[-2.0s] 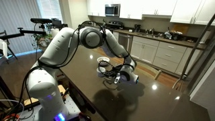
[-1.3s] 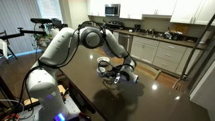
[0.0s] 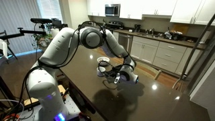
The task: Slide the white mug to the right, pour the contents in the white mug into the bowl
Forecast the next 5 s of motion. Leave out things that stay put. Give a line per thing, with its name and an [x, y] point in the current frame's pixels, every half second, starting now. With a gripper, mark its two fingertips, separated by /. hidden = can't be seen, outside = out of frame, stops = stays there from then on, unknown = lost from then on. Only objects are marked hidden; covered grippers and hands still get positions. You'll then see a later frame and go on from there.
gripper: [103, 73]/[104, 72] [103, 72]/[104, 72] [103, 71]/[104, 71] [103, 70]/[103, 69] [102, 69]/[103, 68] [102, 68]/[103, 68] [103, 68]/[103, 68] [103, 67]/[103, 67] [103, 66]/[103, 66] stops

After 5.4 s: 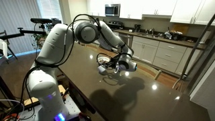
white mug: [101, 69] [101, 67] [102, 66] [103, 66] [103, 65] [103, 63] [102, 62] [101, 60] stops
gripper: [102, 64]/[103, 64] [102, 63]/[102, 62] [102, 62]/[103, 61] [104, 61]/[104, 61] [104, 60]/[105, 59] [104, 58]/[104, 57] [102, 57]/[103, 56] [101, 56]/[101, 55] stops

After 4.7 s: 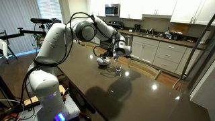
white mug: [100, 61] [100, 61] [101, 61] [100, 60] [100, 59] [101, 60] [102, 60] [103, 60] stops
gripper: [100, 57]/[100, 56] [100, 56]/[100, 56] [101, 56]/[101, 55] [100, 56]/[100, 55] [99, 55]/[99, 55] [100, 56]/[100, 55] [102, 56]/[102, 55] [103, 56]/[103, 55] [103, 56]/[103, 56] stops

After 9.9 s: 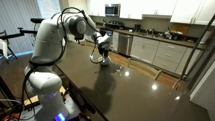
gripper: [105, 58]/[105, 57] [104, 58]/[104, 57] [103, 58]/[103, 57] [103, 58]/[102, 58] [102, 59]/[102, 58] [101, 59]/[101, 58] [101, 59]/[101, 58] stops

